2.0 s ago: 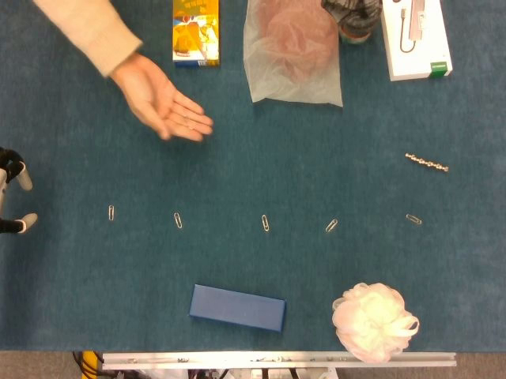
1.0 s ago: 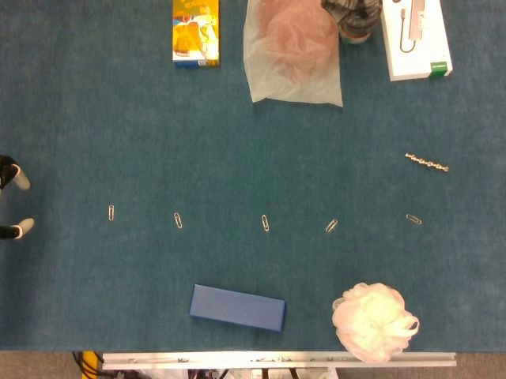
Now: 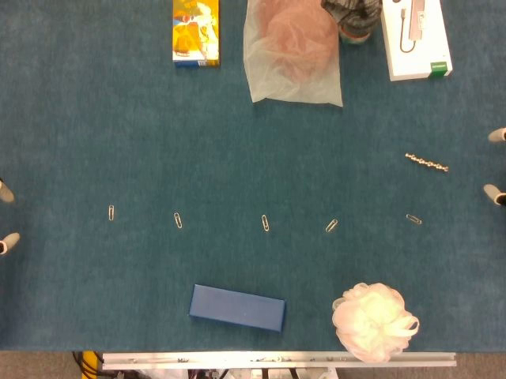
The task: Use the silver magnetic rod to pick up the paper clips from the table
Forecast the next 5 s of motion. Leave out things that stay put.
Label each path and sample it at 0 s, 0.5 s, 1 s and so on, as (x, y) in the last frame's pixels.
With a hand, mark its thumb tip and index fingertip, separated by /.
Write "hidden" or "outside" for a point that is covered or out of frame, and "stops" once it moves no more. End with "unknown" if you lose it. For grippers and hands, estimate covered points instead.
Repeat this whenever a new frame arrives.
left robot hand: (17, 235)/(11, 200) (13, 239)/(6, 205) (9, 242)/(2, 208) (13, 243)/(6, 209) (11, 245)/(4, 211) (10, 247)/(4, 214) (9, 249)/(2, 216) (7, 250)/(0, 219) stops
right robot hand: (486, 187)/(490, 139) (481, 188)/(487, 153) (468, 177)/(475, 148) (461, 175)/(466, 147) (454, 175)/(459, 130) (453, 176)/(458, 109) (449, 174)/(454, 103) (436, 172)/(437, 101) (436, 173)/(436, 103) (445, 165)/(448, 95) (448, 156)/(459, 84)

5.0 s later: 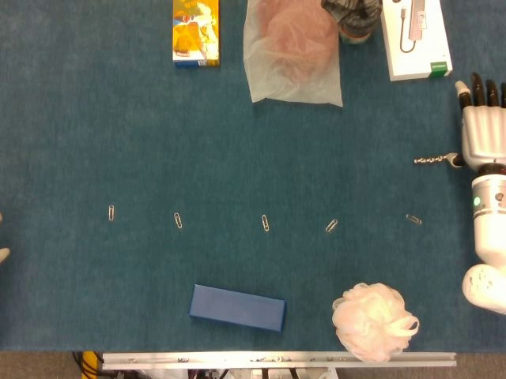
silver beaded magnetic rod: (436, 159) (436, 159) (436, 159) (436, 159) (436, 159) (436, 159) (436, 159) (436, 160) (436, 161) (436, 166) (437, 178)
right robot hand: (448, 156)/(459, 84) (426, 166)/(429, 125) (421, 168)/(420, 146) (426, 166)/(423, 151) (427, 166)/(423, 152) (423, 166)/(420, 153) (419, 164)/(416, 155) (421, 165)/(419, 157) (421, 166)/(420, 159) (422, 172)/(421, 165) (425, 185)/(424, 177)

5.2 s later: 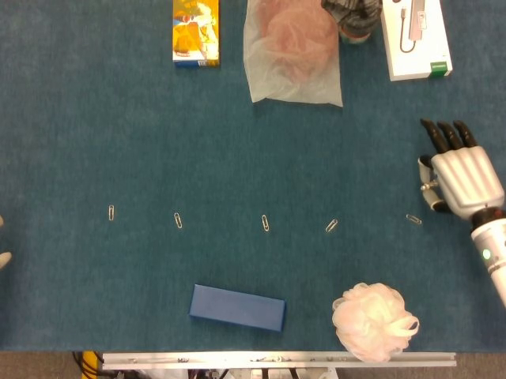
silver beaded magnetic rod: (437, 182) (416, 201) (406, 218) (407, 221) (377, 215) (341, 219) (328, 212) (318, 193) (294, 149) (259, 132) (228, 154)
metal paper clip: (414, 219) (414, 219) (414, 219) (411, 217) (383, 211) (346, 214) (333, 208) (322, 191) (299, 146) (265, 127) (241, 160)
metal paper clip: (331, 226) (331, 226) (331, 226) (331, 226) (331, 226) (331, 226) (327, 216) (319, 195) (295, 151) (261, 134) (240, 163)
right robot hand: (426, 190)/(425, 182) (408, 212)/(406, 203) (399, 228)/(398, 220) (400, 231)/(398, 223) (371, 226)/(370, 218) (336, 230)/(334, 222) (324, 222)/(322, 214) (314, 203)/(312, 196) (289, 160)/(286, 152) (253, 143)/(250, 134) (230, 150)/(207, 103)

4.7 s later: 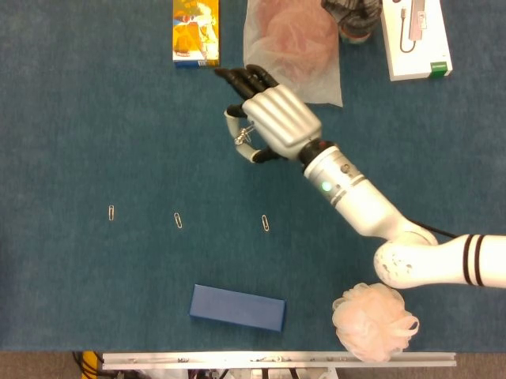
silver beaded magnetic rod: (244, 135) (217, 166) (206, 176) stops
metal paper clip: (250, 130) (236, 181) (214, 196) stops
metal paper clip: (247, 137) (236, 181) (215, 197) stops
left robot hand: outside outside (6, 252)/(0, 220) (56, 220)/(54, 189) (116, 189)/(126, 178) (144, 180)/(157, 169) (164, 185)/(175, 167) (187, 181)/(198, 167) (197, 177)/(208, 163) stops
right robot hand: (238, 145)/(236, 137) (225, 154)/(188, 81) (273, 149)/(241, 70) (372, 135)/(358, 46) (441, 135)/(450, 43) (468, 130)/(486, 36) (476, 127)/(497, 32) (493, 127)/(504, 33) (497, 128)/(504, 35) (493, 130)/(504, 36) (490, 131)/(504, 39)

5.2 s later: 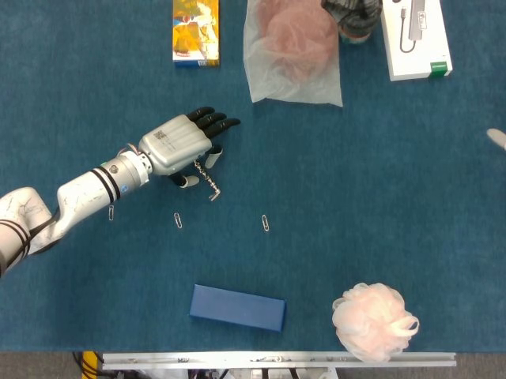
silver beaded magnetic rod: (206, 176) (206, 176) (206, 176) (206, 176) (206, 176) (206, 176) (207, 176) (207, 175) (202, 174) (187, 182) (168, 202)
metal paper clip: (214, 196) (214, 196) (214, 196) (215, 196) (215, 196) (215, 196) (215, 195) (217, 193) (210, 192) (196, 202) (176, 220)
metal paper clip: (215, 197) (215, 197) (215, 197) (216, 196) (216, 196) (216, 196) (217, 196) (217, 194) (211, 193) (196, 203) (177, 221)
left robot hand: (198, 179)/(208, 167) (198, 179)/(207, 167) (202, 178)/(211, 167) (202, 178)/(208, 168) (202, 179)/(208, 168) (202, 178)/(206, 169) (203, 178)/(206, 169) (204, 176)/(206, 169) (198, 173)/(201, 166) (183, 182)/(186, 174) (164, 201)/(166, 193)
right robot hand: (489, 132)/(504, 39) (486, 133)/(504, 41) (485, 133)/(504, 42) (485, 133)/(504, 42) (485, 134)/(504, 43) (483, 135)/(504, 43) (483, 136)/(504, 44) (482, 137)/(504, 46) (479, 137)/(502, 46) (470, 138)/(491, 47) (462, 142)/(480, 50)

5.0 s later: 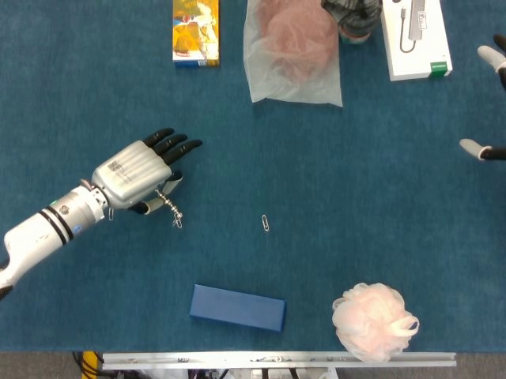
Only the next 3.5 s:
silver beaded magnetic rod: (168, 202) (168, 206) (166, 203) (132, 192) (111, 195) (99, 199) (83, 174) (81, 167)
metal paper clip: (176, 220) (177, 224) (176, 220) (145, 208) (124, 210) (111, 212) (97, 187) (97, 177)
metal paper clip: (177, 221) (178, 225) (176, 221) (145, 209) (124, 211) (111, 213) (98, 188) (99, 176)
metal paper clip: (178, 220) (178, 220) (176, 216) (144, 204) (123, 206) (110, 208) (96, 184) (92, 176)
metal paper clip: (111, 212) (111, 212) (111, 212) (111, 212) (111, 212) (107, 212) (93, 187) (92, 178)
left robot hand: (164, 201)/(166, 193) (164, 205)/(166, 197) (161, 201)/(163, 194) (127, 191)/(128, 184) (106, 195)/(106, 187) (93, 198)/(92, 190) (77, 176)/(76, 168) (51, 172)/(64, 122)
right robot hand: (462, 142)/(480, 50) (463, 145)/(482, 53) (462, 145)/(480, 53) (455, 145)/(471, 54) (453, 147)/(468, 55) (451, 148)/(465, 57) (451, 148)/(465, 57) (464, 148)/(483, 55)

